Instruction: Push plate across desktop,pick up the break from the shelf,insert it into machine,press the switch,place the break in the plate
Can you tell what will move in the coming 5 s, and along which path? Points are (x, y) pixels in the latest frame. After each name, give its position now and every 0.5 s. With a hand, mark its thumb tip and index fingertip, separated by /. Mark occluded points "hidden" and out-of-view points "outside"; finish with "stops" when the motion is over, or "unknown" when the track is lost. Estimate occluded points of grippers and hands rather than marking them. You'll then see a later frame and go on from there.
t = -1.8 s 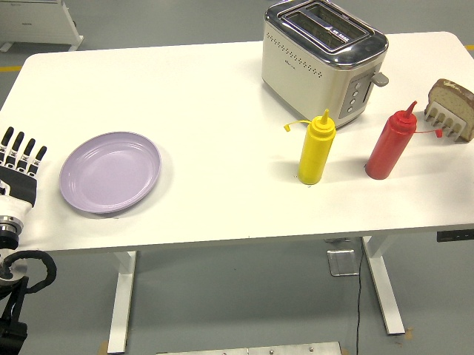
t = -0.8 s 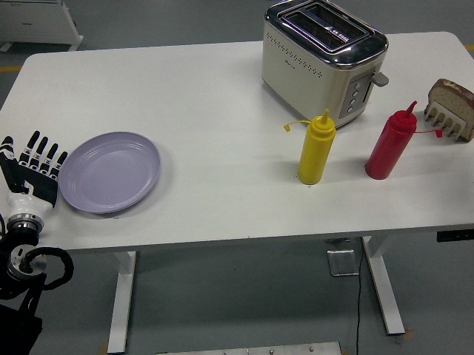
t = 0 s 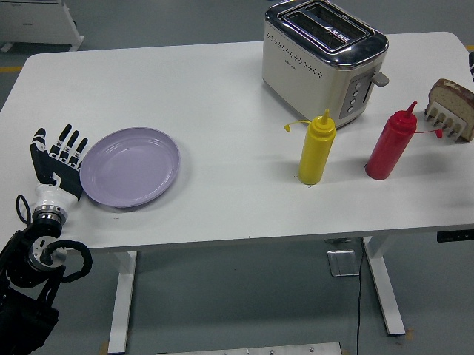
purple plate: (130, 167) (149, 163) (166, 160) (181, 160) (188, 160) stops
slice of bread: (453, 109) (453, 109) (453, 109) (453, 109) (453, 107) (452, 101) (449, 72) (435, 27) (393, 1) (339, 0) (319, 0)
left robot hand: (41, 129)/(70, 125) (64, 124)/(91, 120) (84, 118)/(111, 116) (102, 115)/(128, 114) (99, 108)/(126, 106) (76, 96)/(104, 92) (23, 83)/(55, 75) (1, 92)/(14, 81) (0, 108)/(0, 96) outside outside
right robot hand: (471, 54)/(473, 30) (440, 80)/(460, 44) (433, 93)/(458, 54) (443, 96)/(459, 66) (451, 94)/(463, 74) (458, 86)/(469, 70) (463, 54)/(472, 38) (454, 15)/(465, 9) (414, 0)/(426, 0) (354, 0)/(366, 0) (331, 0)/(343, 0)

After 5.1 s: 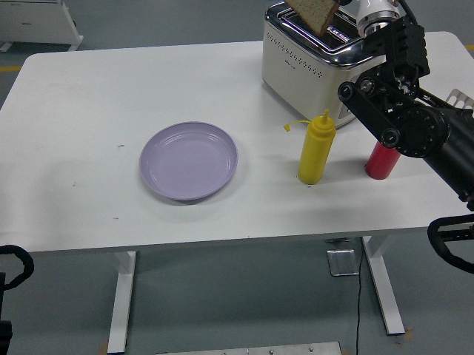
slice of bread: (316, 0) (323, 7) (327, 15) (326, 20) (317, 28) (309, 33) stops
right robot hand: (328, 0)/(340, 0) (332, 0)/(343, 0) (334, 0)/(345, 0) (331, 2)/(341, 0) (328, 3)/(338, 0) (355, 0)/(367, 0) (396, 2)/(400, 0) (397, 42)/(391, 28) (398, 60)/(389, 48) (394, 72)/(386, 62) (389, 81)/(380, 73)

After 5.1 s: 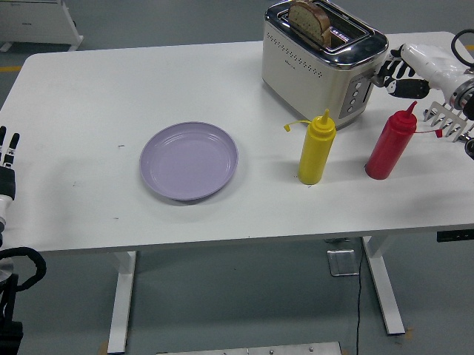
slice of bread: (309, 33) (308, 33) (307, 36) (307, 39) (307, 43) (307, 41) (308, 35) stops
gray toaster lever: (378, 80) (376, 83) (375, 87) (373, 91) (372, 95) (373, 92) (378, 84) (378, 84) (378, 84) (378, 84) hidden
right robot hand: (387, 83)/(378, 75) (384, 84)/(376, 77) (381, 87)/(373, 80) (379, 91)/(371, 84) (379, 97)/(371, 89) (382, 92)/(374, 84) (402, 65)/(395, 54) (409, 32)/(413, 17) (370, 12)/(388, 0) (315, 5)/(330, 0) (293, 14)/(310, 0)

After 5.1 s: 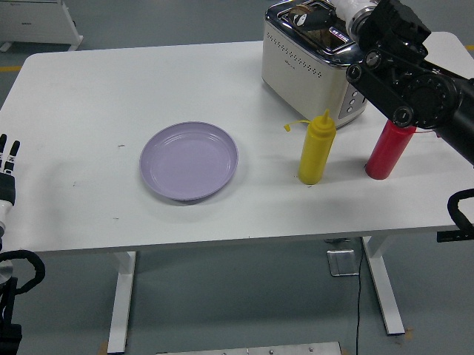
slice of bread: (308, 35) (308, 35) (308, 35) (308, 35) (309, 35) (308, 28) hidden hidden (227, 0) (180, 84) (192, 138)
right robot hand: (290, 16)/(307, 0) (293, 18)/(308, 1) (295, 24)/(310, 5) (302, 25)/(314, 6) (306, 26)/(316, 7) (307, 20)/(315, 2) (294, 11)/(302, 0) (274, 2)/(284, 0) (232, 0)/(241, 0) (168, 54)/(175, 35) (181, 112)/(188, 94)

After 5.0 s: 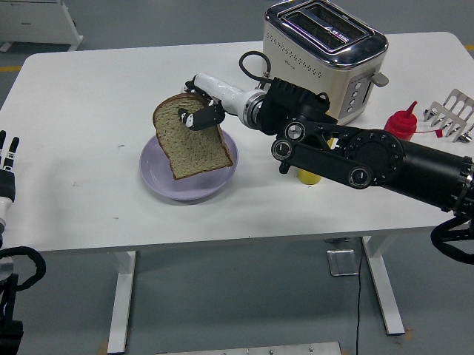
slice of bread: (192, 138) (197, 137) (207, 134) (207, 137) (193, 138) (182, 142) (186, 142) (191, 143) (196, 142) (195, 142) (194, 146)
right robot hand: (181, 112)/(188, 94) (189, 112)/(197, 95) (201, 109)/(211, 92) (200, 112)/(208, 95) (184, 112)/(193, 95) (171, 117)/(178, 97) (176, 117)/(181, 98) (182, 123)/(183, 103) (182, 127)/(176, 104) (177, 110)/(172, 79) (165, 90)/(162, 55)

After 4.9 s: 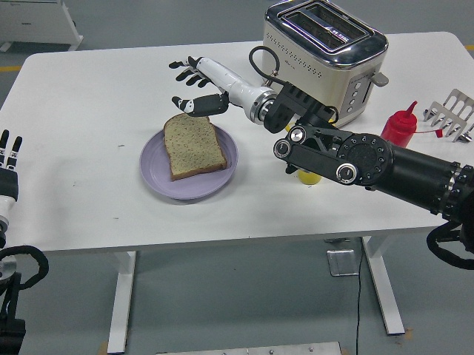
right robot hand: (173, 99)/(170, 66) (133, 53)/(130, 11) (192, 9)/(197, 2) (330, 0)/(342, 0) (429, 0)/(447, 0) (459, 0)/(473, 0) (469, 14)/(473, 0) outside outside outside outside

